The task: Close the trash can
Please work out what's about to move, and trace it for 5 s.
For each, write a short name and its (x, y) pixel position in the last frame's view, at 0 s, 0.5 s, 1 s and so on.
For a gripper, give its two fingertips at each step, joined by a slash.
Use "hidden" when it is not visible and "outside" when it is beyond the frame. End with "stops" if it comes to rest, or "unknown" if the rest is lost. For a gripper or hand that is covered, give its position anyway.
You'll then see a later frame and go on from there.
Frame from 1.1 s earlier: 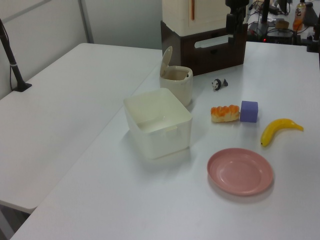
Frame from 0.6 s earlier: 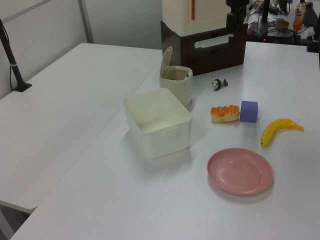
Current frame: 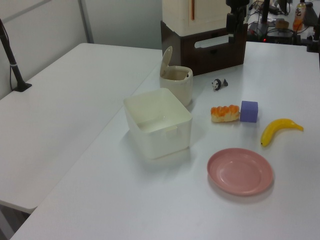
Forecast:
cream trash can lid: (166, 61) (166, 61) (166, 61) (166, 61) (166, 61) (166, 61) (166, 61) (166, 61) (166, 61) (167, 62) (173, 67)
gripper: (239, 33)/(232, 43) (239, 34)/(232, 43) (236, 41)/(235, 43) (235, 42)/(235, 42) (213, 43)/(213, 43) (182, 33)/(182, 33) (166, 31)/(166, 31) (164, 41)/(164, 41) (164, 43)/(164, 43) (165, 48)/(165, 48) (179, 60)/(179, 60)

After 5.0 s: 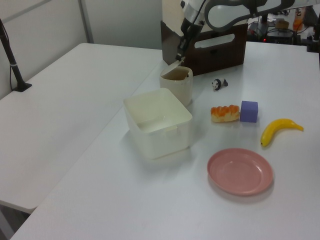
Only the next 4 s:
cream trash can lid: (173, 67) (175, 72) stops
gripper: (177, 59)/(177, 59) (182, 69)/(182, 69) (183, 74)/(183, 74) (190, 66)/(190, 66) (215, 49)/(215, 49) (232, 43)/(231, 46) (238, 35)/(234, 45) (238, 34)/(233, 45) (236, 32)/(229, 42)

